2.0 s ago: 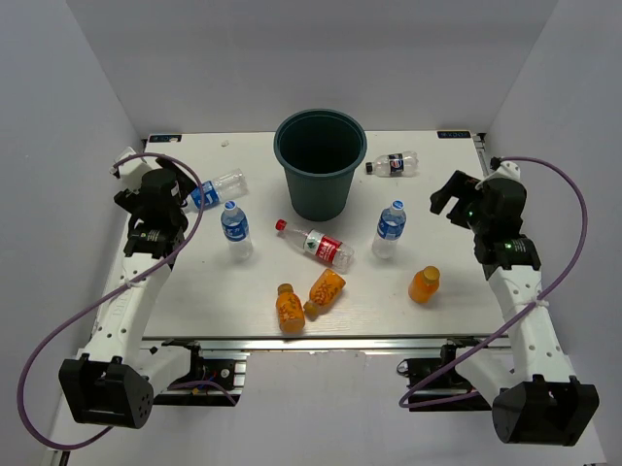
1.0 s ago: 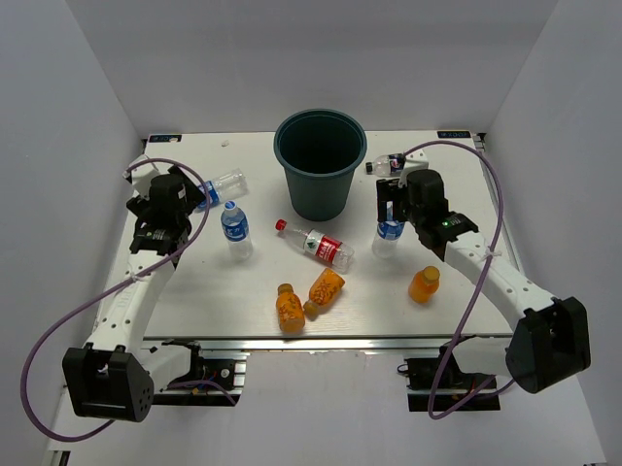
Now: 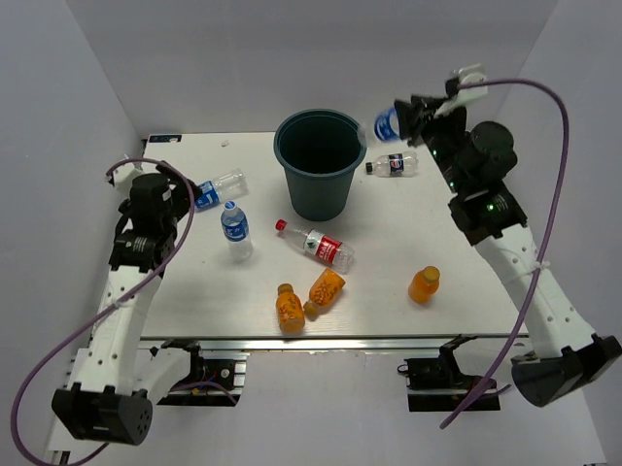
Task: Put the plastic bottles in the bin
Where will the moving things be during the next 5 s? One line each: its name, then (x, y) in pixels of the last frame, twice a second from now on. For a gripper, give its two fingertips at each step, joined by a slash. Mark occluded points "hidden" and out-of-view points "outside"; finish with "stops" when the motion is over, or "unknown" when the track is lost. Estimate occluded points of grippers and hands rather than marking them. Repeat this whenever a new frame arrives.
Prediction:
blue-label water bottle: (385, 127) (325, 133) (325, 153) (321, 163) (314, 165) stops
blue-label water bottle: (236, 231) (236, 231) (236, 231) (237, 233) (239, 219) (252, 124) (304, 127) (306, 139) (308, 151) (309, 159) (309, 159)
small black-capped bottle: (394, 165) (394, 165) (394, 165) (394, 165) (394, 165) (394, 165) (394, 165) (393, 164) (392, 164) (387, 154) (373, 125)
robot's left gripper: (165, 207)/(190, 182) (192, 210)/(220, 192) (216, 211)/(249, 205) (217, 211)/(247, 206) (221, 199)/(234, 197) (222, 78)/(236, 75) (290, 97)/(303, 97) (282, 67)/(313, 72) (225, 139)/(259, 135) (193, 176)/(223, 164) (192, 189)/(221, 176)
robot's right gripper: (396, 100)/(410, 96) (327, 98)/(338, 92) (332, 120)/(363, 108) (374, 176)/(407, 170) (392, 190)/(426, 189) (407, 188)/(442, 191) (418, 141)/(450, 134) (403, 135)/(420, 113) (400, 170)/(410, 147) (384, 171)/(393, 147) (391, 163)/(400, 152)

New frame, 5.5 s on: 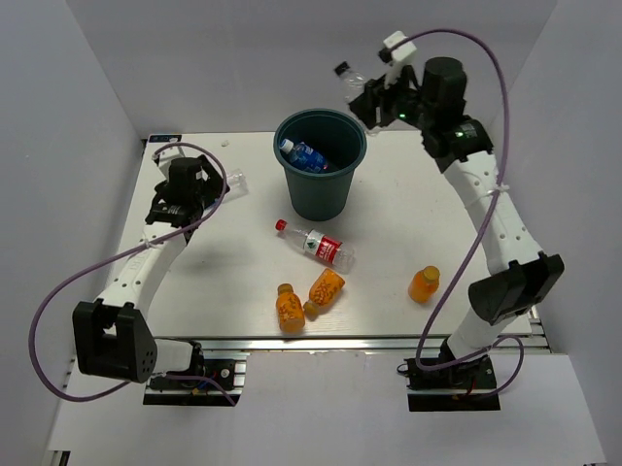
small black-capped bottle: (361, 99) (339, 151) (336, 163) (336, 163) (336, 163) (336, 163) (336, 163) (336, 164) (336, 165) (336, 165) hidden
blue-label water bottle: (216, 191) (216, 191) (216, 191) (216, 189) (238, 169) (280, 129) (313, 113) (317, 130) (320, 141) stops
orange juice bottle: (424, 284) (424, 284) (424, 284) (424, 284) (424, 284) (424, 284) (424, 284) (424, 284) (414, 257) (385, 172) hidden
robot's left gripper: (191, 200)/(219, 182) (192, 211)/(207, 184) (199, 209)/(202, 181) (204, 200)/(205, 177) (201, 176)/(208, 157) (251, 82)/(267, 71) (297, 102)/(321, 100) (297, 80)/(326, 77) (213, 121)/(247, 109) (200, 203)/(227, 183) (224, 226)/(249, 207)
robot's right gripper: (353, 105)/(368, 93) (316, 139)/(342, 126) (349, 132)/(380, 118) (374, 178)/(406, 169) (402, 199)/(435, 199) (405, 224)/(439, 225) (417, 246)/(450, 252) (414, 266)/(446, 276) (415, 278)/(439, 286) (388, 194)/(412, 194) (337, 109)/(361, 105)

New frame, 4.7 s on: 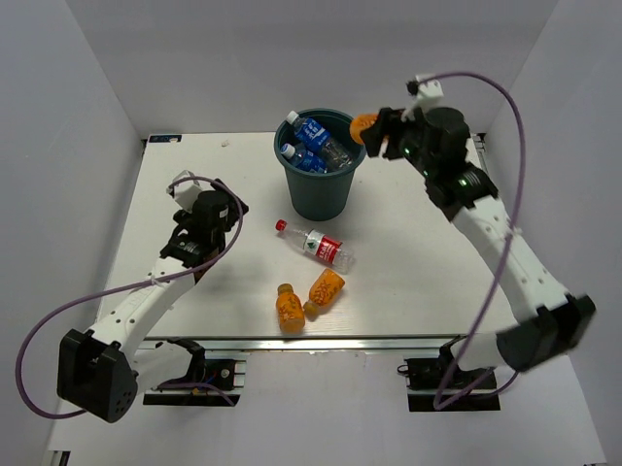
blue-label water bottle: (314, 165) (314, 165) (309, 171) (308, 173) (306, 176) (305, 176) (306, 175) (306, 175) (306, 175) (306, 175) hidden
blue-label water bottle: (308, 162) (309, 165) (319, 176) (319, 179) (319, 182) (319, 183) (320, 182) (321, 182) (321, 182) (321, 182) hidden
blue-label water bottle: (320, 141) (317, 143) (317, 163) (317, 167) (317, 172) (317, 173) (318, 172) (319, 170) (319, 170) (315, 170) (309, 169)
orange juice bottle: (370, 129) hidden (339, 152) (337, 153) (335, 153) (334, 153) (334, 151) (335, 150) (335, 150) (332, 148) (326, 144)
red-label cola bottle: (318, 246) (318, 246) (318, 246) (317, 246) (317, 246) (319, 243) (323, 238) (319, 222) (314, 172) (318, 137) (322, 151)
robot's left gripper: (212, 218)/(237, 198) (230, 229)/(255, 211) (235, 231)/(259, 214) (244, 234)/(267, 217) (270, 245)/(292, 227) (290, 243)/(310, 227) (296, 240)/(310, 229) (300, 207)/(312, 196) (276, 133)/(292, 123) (289, 120)/(311, 118) (300, 122)/(321, 127)
robot's right gripper: (363, 132)/(388, 128) (329, 131)/(352, 125) (323, 150)/(351, 142) (316, 129)/(346, 118) (371, 150)/(407, 142) (401, 193)/(436, 195) (405, 198)/(440, 201) (410, 200)/(446, 203) (407, 201)/(442, 203) (413, 200)/(449, 202) (413, 200)/(449, 203)

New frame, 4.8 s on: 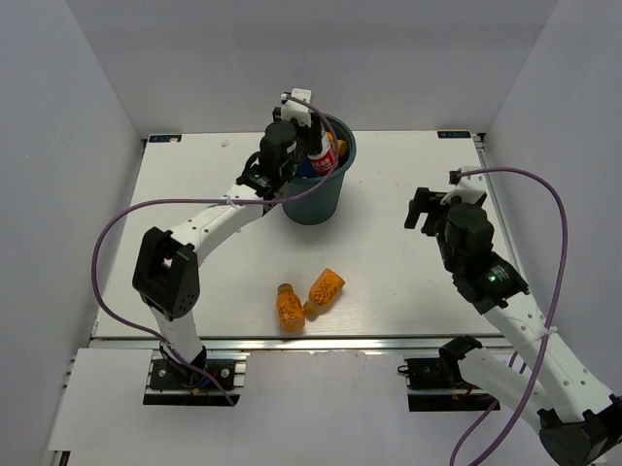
orange juice bottle: (328, 145) (324, 144) hidden hidden (317, 140) stops
orange juice bottle: (290, 309) (290, 309) (290, 309) (290, 309) (290, 309) (290, 309) (289, 309) (287, 310) (280, 204) (281, 148) (283, 138)
robot's left gripper: (297, 122)/(318, 125) (314, 128)/(334, 138) (317, 129)/(339, 140) (309, 133)/(339, 149) (283, 111)/(321, 119) (230, 210)/(262, 197) (263, 290)/(292, 282) (280, 302)/(296, 297) (268, 211)/(286, 205) (272, 110)/(294, 111) (270, 120)/(297, 128)
robot's right gripper: (412, 200)/(449, 202) (412, 204)/(448, 206) (411, 206)/(447, 207) (404, 208)/(440, 207) (389, 214)/(422, 209) (380, 215)/(412, 211) (391, 223)/(423, 225) (392, 225)/(424, 229) (381, 230)/(412, 227) (376, 237)/(406, 230) (370, 248)/(399, 240)

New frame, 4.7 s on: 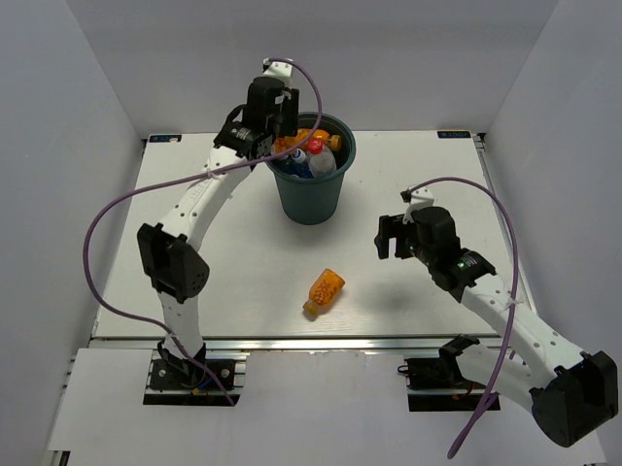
orange juice bottle: (325, 291) (325, 291) (325, 291) (330, 278) (344, 243) (358, 209) (358, 170) (342, 132) (336, 141) stops
robot's left gripper: (271, 116)/(291, 119) (272, 123)/(303, 133) (266, 101)/(299, 107) (186, 159)/(221, 144) (193, 218)/(222, 199) (187, 223)/(215, 202) (195, 220)/(223, 201) (183, 216)/(210, 196) stops
robot's right gripper: (376, 239)/(405, 233) (368, 250)/(396, 242) (347, 261)/(373, 256) (323, 284)/(351, 285) (309, 287)/(337, 291) (308, 270)/(330, 265) (368, 137)/(397, 134) (324, 127)/(347, 117) (315, 139)/(340, 126) (332, 112)/(360, 102) (367, 129)/(396, 123)

